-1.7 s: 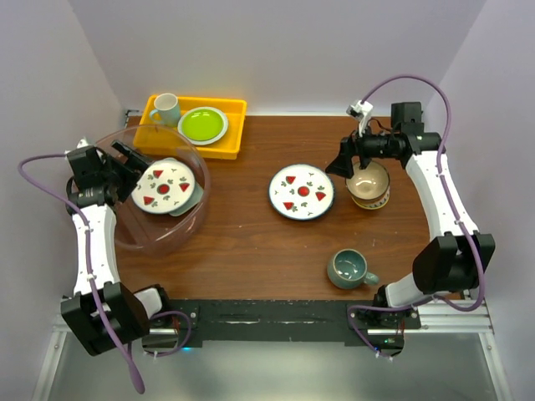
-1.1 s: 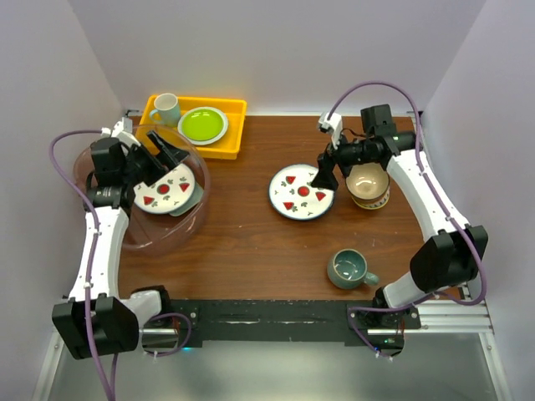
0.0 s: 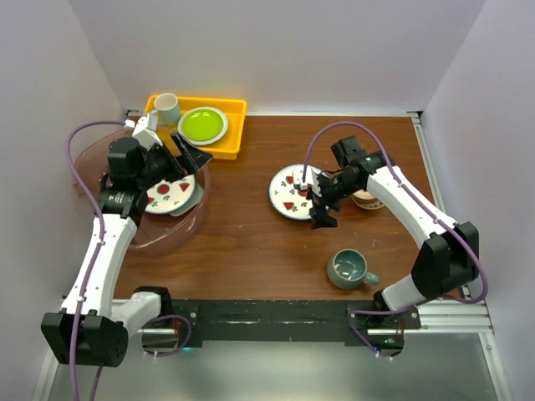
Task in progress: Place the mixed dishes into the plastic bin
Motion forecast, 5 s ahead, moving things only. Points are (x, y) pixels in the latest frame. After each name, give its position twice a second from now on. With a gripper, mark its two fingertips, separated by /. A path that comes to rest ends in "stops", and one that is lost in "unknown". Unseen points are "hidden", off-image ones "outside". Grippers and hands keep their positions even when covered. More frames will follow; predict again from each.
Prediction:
robot's left gripper: (190, 163)/(211, 155) (196, 163)/(217, 156) (200, 165)/(221, 158) (202, 165)/(223, 159) (202, 166)/(224, 159) (202, 166)/(224, 160) (200, 166)/(222, 159) (197, 168)/(219, 160) (203, 172)/(223, 164) (215, 176)/(233, 167) (232, 182)/(250, 172)
robot's right gripper: (311, 228)/(306, 200) (313, 234)/(307, 206) (313, 244)/(305, 217) (309, 251)/(300, 223) (312, 252)/(305, 226) (301, 236)/(298, 214) (297, 225)/(297, 212) (295, 212)/(296, 210) (296, 211)/(296, 211) (296, 208)/(296, 208) (298, 207)/(298, 206)

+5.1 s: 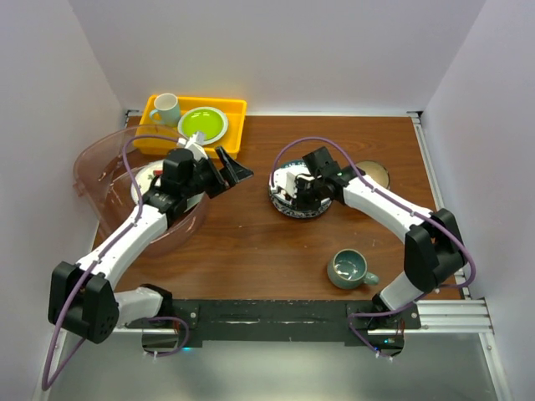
white watermelon-pattern plate: (302, 185) (301, 184) (301, 184) (301, 184) (300, 183) (296, 179) (292, 174) (285, 166) (270, 157) (247, 148) (221, 140)
robot's left gripper: (234, 184)/(252, 173) (253, 202)/(270, 184) (263, 202)/(278, 181) (270, 203)/(284, 181) (278, 197)/(285, 185) (282, 190)/(283, 189) (275, 186)/(276, 185) (263, 177)/(264, 176) (244, 165)/(244, 164) (223, 162)/(224, 161) (197, 155)/(197, 154)
robot's right gripper: (298, 205)/(298, 205) (298, 202)/(298, 201) (297, 202)/(297, 201) (296, 202)/(297, 202) (293, 204)/(293, 203) (293, 204)/(293, 204) (294, 207)/(294, 191) (309, 202)/(311, 178) (318, 190)/(323, 166) (322, 181)/(328, 160) (322, 181)/(329, 161)

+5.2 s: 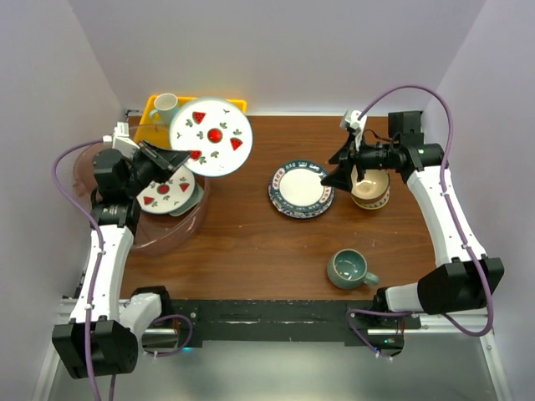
white watermelon-pattern plate: (211, 137) (191, 128) (172, 125) (162, 126) (152, 128) (147, 130) (144, 132) (143, 136) (142, 142) (148, 164) (153, 175)
robot's left gripper: (188, 153)/(188, 152) (169, 146)/(170, 144) (152, 144)/(153, 142) (136, 143)/(137, 142) (133, 149)/(133, 147) (130, 149)/(130, 148) (129, 152)/(129, 151) (129, 154)/(130, 153) (127, 161)/(128, 160) (134, 182)/(135, 181) (139, 194)/(140, 192)

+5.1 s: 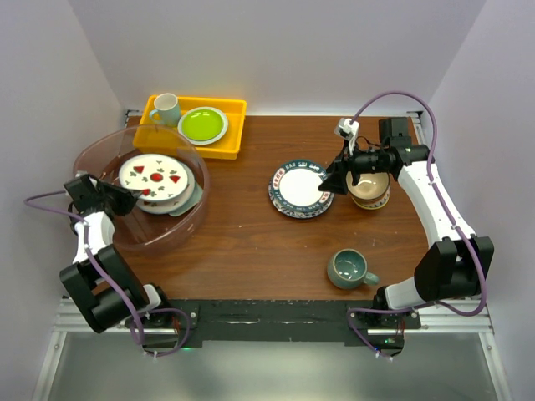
white watermelon-pattern plate: (154, 177) (155, 182) (153, 187) (150, 188) (151, 187) (155, 192) stops
robot's left gripper: (139, 194)/(139, 192) (139, 197)/(142, 188) (134, 204)/(144, 181) (127, 204)/(138, 180) (125, 191)/(137, 168) (128, 179)/(141, 158) (131, 173)/(146, 153) (148, 161)/(165, 144) (167, 152)/(186, 140) (190, 151)/(211, 144) (180, 150)/(206, 147)
robot's right gripper: (319, 187)/(326, 171) (319, 188)/(326, 171) (319, 188)/(326, 171) (319, 188)/(326, 171) (320, 188)/(328, 171) (322, 186)/(330, 169) (322, 186)/(330, 168) (322, 186)/(331, 168) (324, 189)/(332, 170) (329, 197)/(335, 177) (338, 204)/(344, 183)

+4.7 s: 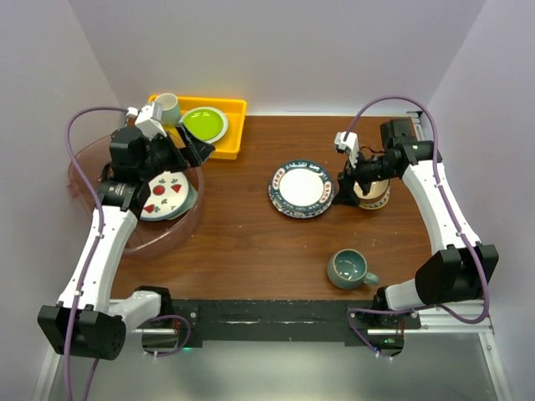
white plate with green lettered rim: (301, 187) (301, 187) (301, 187) (301, 186) (304, 181) (306, 178) (304, 177) (299, 174) (290, 170) (284, 168) (279, 164)
robot's left gripper: (190, 152)/(213, 147) (171, 149)/(199, 148) (171, 151)/(200, 150) (171, 153)/(200, 151) (172, 154)/(200, 152) (180, 160)/(205, 156) (197, 167)/(217, 157) (210, 167)/(226, 154) (240, 184)/(255, 164) (256, 178)/(261, 169) (257, 174)/(257, 174)
robot's right gripper: (332, 202)/(339, 181) (334, 203)/(340, 181) (293, 210)/(297, 190) (293, 212)/(298, 194) (295, 208)/(298, 197) (298, 198)/(298, 197) (296, 196)/(297, 195) (291, 193)/(291, 193) (286, 187)/(286, 186) (282, 185)/(282, 184) (279, 195)/(280, 186)

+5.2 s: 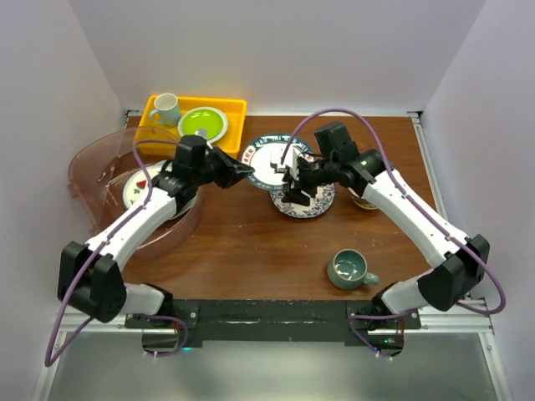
white plate with green lettered rim: (277, 162) (245, 146) (230, 144) (219, 145) (211, 145) (197, 141) (167, 145) (148, 160) (146, 181) (150, 188) (151, 190)
robot's left gripper: (252, 170)/(252, 169) (220, 155)/(220, 155) (202, 151)/(203, 151) (192, 152)/(193, 152) (185, 152)/(185, 152) (172, 147)/(172, 147) (145, 160)/(146, 159) (130, 176)/(130, 176) (132, 197)/(132, 196) (136, 207)/(136, 206) (136, 207)/(136, 205)
robot's right gripper: (282, 200)/(283, 181) (300, 193)/(302, 167) (305, 196)/(310, 171) (305, 198)/(311, 173) (306, 198)/(311, 174) (305, 198)/(311, 174) (305, 199)/(311, 175) (305, 203)/(311, 179) stops

